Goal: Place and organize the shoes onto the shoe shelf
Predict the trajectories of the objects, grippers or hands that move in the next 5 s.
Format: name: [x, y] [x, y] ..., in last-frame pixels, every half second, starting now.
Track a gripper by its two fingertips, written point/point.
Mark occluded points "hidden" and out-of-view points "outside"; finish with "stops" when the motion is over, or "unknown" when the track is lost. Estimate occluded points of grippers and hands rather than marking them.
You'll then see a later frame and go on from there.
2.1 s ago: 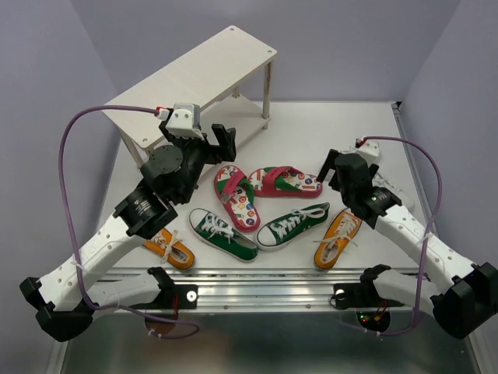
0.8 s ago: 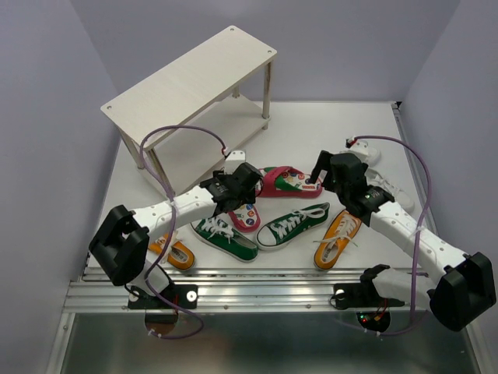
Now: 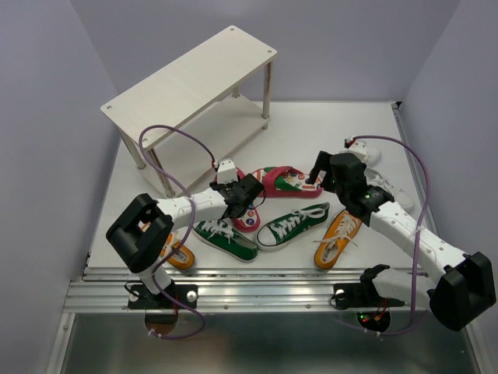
pink patterned sandal: [237, 198] [239, 195] [244, 190] [248, 181] [253, 152] [218, 77] [154, 75] [145, 99] [143, 105] stops
robot's left gripper: [219, 201]/[233, 197] [226, 199]/[227, 198] [227, 188]/[229, 187] [227, 180]/[229, 179] [243, 148]/[246, 148] [189, 66]/[193, 65] [125, 79]/[128, 76] [125, 104]/[128, 101] [115, 115]/[132, 97] [131, 95]/[157, 75] [247, 120]/[276, 118]

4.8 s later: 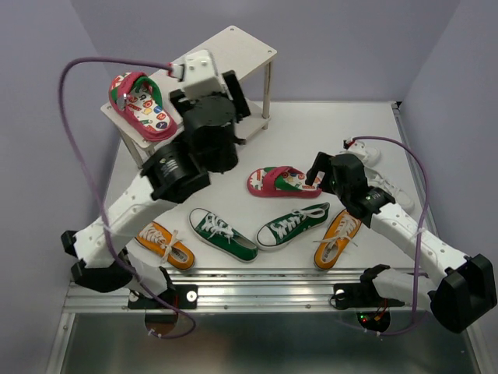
pink patterned sandal: [285, 182] [285, 182] [285, 182] [286, 181] [286, 153] [254, 95] [216, 75] [193, 71] [179, 81] [180, 87] [181, 90]
robot's left gripper: [200, 97]/[232, 86] [259, 153]/[284, 155] [232, 135]/[260, 133] [189, 118]/[220, 113] [143, 119]/[174, 107] [115, 127]/[145, 110] [116, 131]/[145, 114] [118, 131]/[146, 114] [120, 134]/[148, 117] stops
robot's right gripper: [309, 171]/[334, 178] [312, 174]/[337, 180] [278, 187]/[302, 181] [285, 187]/[286, 186] [288, 155]/[289, 155] [264, 83]/[264, 83] [211, 79]/[211, 79] [192, 69]/[192, 69] [171, 87]/[173, 85] [176, 75]/[177, 75] [176, 73]/[176, 72]

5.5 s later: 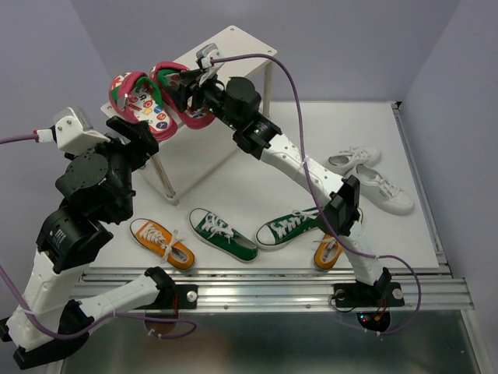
green sneaker: [223, 235] [223, 235] [223, 235] [223, 235] [223, 235] [223, 235] [223, 235] [225, 233] [232, 220] stops
robot's left gripper: [122, 136]/[149, 119] [127, 133]/[155, 117] [127, 133]/[155, 118] [127, 134]/[153, 118] [130, 136]/[157, 121] [143, 129]/[171, 115] [146, 121]/[173, 107] [151, 120]/[179, 107] [149, 122]/[177, 109] stops
robot's right gripper: [163, 85]/[179, 72] [195, 92]/[215, 75] [207, 130]/[221, 125] [199, 122]/[204, 120] [200, 142]/[219, 136] [233, 212]/[252, 201] [241, 237]/[253, 229] [247, 229]/[247, 229] [252, 216]/[252, 216] [242, 223]/[252, 220] [243, 218]/[254, 214]

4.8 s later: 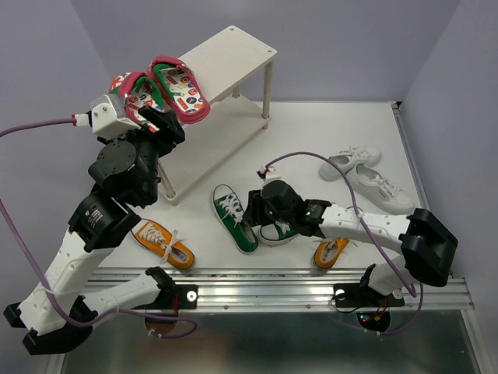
green sneaker: [235, 219] [235, 219] [235, 219] [235, 219] [236, 212] [216, 188] [195, 173] [180, 160] [176, 162] stops
robot's left gripper: [147, 123]/[174, 109] [149, 123]/[176, 109] [151, 122]/[178, 109] [150, 122]/[178, 108] [146, 122]/[172, 108] [141, 123]/[168, 109] [135, 126]/[161, 112] [134, 127]/[160, 112] [135, 127]/[160, 112] [140, 127]/[166, 113] [146, 122]/[172, 109]
robot's right gripper: [243, 215]/[253, 212] [242, 227]/[256, 222] [243, 234]/[254, 230] [249, 231]/[249, 231] [256, 218]/[256, 218] [236, 195]/[236, 195] [214, 175]/[214, 175] [196, 163]/[196, 163] [177, 162]/[190, 154] [202, 170]/[224, 158] [288, 180]/[314, 179]

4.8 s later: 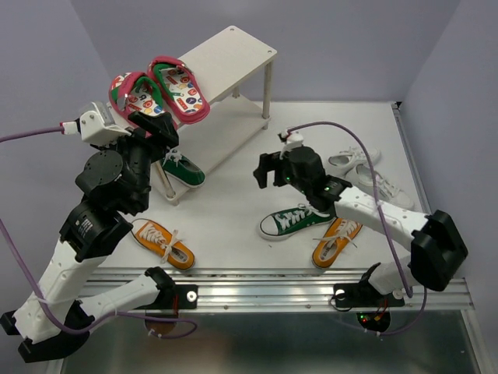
green sneaker: [296, 222] [296, 222] [296, 222] [296, 222] [292, 217] [292, 217] [292, 217] [285, 208] [272, 194] stops
robot's left gripper: [145, 125]/[171, 111] [152, 121]/[179, 107] [156, 121]/[183, 108] [153, 121]/[180, 109] stops
robot's right gripper: [253, 171]/[277, 164] [298, 201]/[323, 203] [299, 209]/[319, 211] [304, 206]/[304, 206] [301, 200]/[301, 200] [288, 194]/[313, 196] [284, 225]/[306, 225] [250, 208]/[269, 209] [249, 188]/[268, 182] [297, 186]/[321, 185] [298, 192]/[322, 191]

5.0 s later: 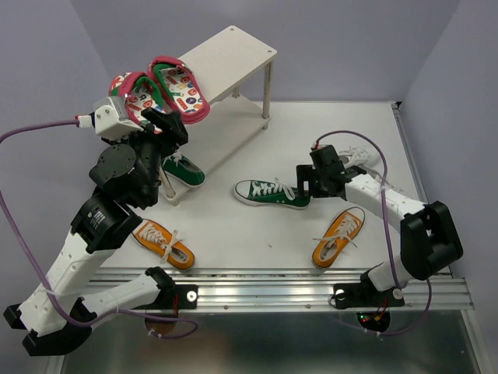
green sneaker: [272, 194] [272, 194] [260, 197] [256, 199] [255, 198] [248, 182] [231, 151] [214, 136] [203, 133] [199, 139] [199, 142]
robot's left gripper: [152, 122]/[179, 109] [151, 122]/[178, 109] [151, 122]/[178, 109] [151, 122]/[177, 109] [149, 123]/[175, 110] [145, 124]/[172, 111] [143, 126]/[169, 112] [145, 126]/[172, 114] [147, 126]/[174, 114] [144, 127]/[171, 115] [143, 128]/[169, 116]
robot's right gripper: [298, 192]/[322, 191] [298, 193]/[315, 192] [282, 208]/[289, 207] [272, 213]/[284, 211] [284, 206]/[285, 206] [287, 185]/[287, 185] [263, 158]/[263, 158] [238, 148]/[239, 148] [226, 148]/[226, 148] [223, 154]/[223, 154] [222, 156]/[225, 158]

